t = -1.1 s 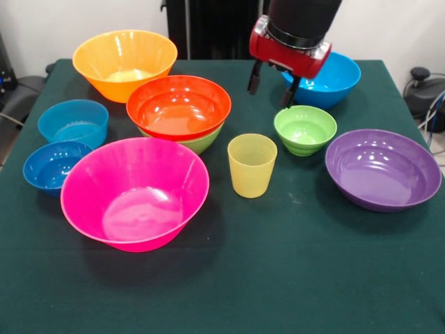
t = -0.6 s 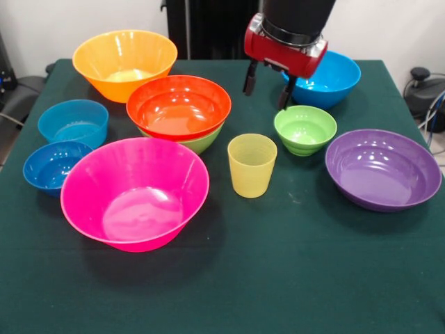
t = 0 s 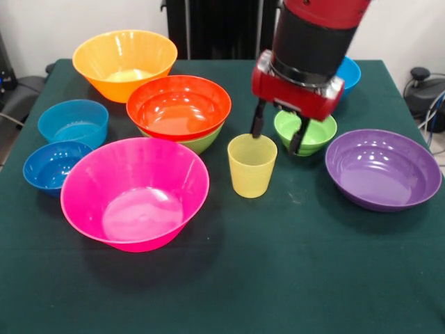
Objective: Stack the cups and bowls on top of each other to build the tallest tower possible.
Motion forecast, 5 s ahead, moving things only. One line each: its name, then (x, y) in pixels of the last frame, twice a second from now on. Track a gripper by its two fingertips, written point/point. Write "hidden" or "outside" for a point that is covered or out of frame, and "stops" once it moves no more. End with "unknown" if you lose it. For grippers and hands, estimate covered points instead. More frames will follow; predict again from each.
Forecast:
yellow plastic cup: (252, 165) (252, 165) (252, 165) (252, 165) (252, 165) (252, 165) (252, 165) (252, 165) (252, 165) (253, 165) (261, 167)
gripper: (288, 148)/(261, 136) (301, 181)/(272, 168) (303, 185)/(275, 172) (297, 164)/(270, 151) (293, 142)/(268, 130) (289, 155)/(263, 144) (279, 162)/(254, 150) (279, 172)/(255, 160) (280, 179)/(256, 166) (293, 177)/(270, 165) (298, 177)/(283, 170)

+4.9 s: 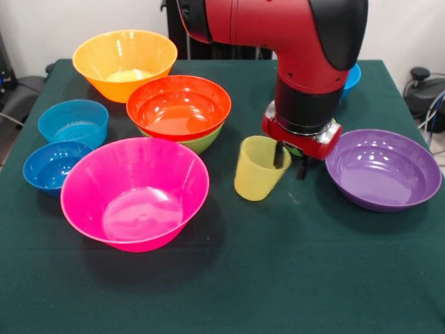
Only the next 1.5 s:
yellow plastic cup: (261, 168) (256, 166) (253, 168) (258, 152)
gripper: (303, 179)/(279, 167) (276, 173)/(276, 173) (275, 177)/(275, 177) (281, 153)/(281, 153)

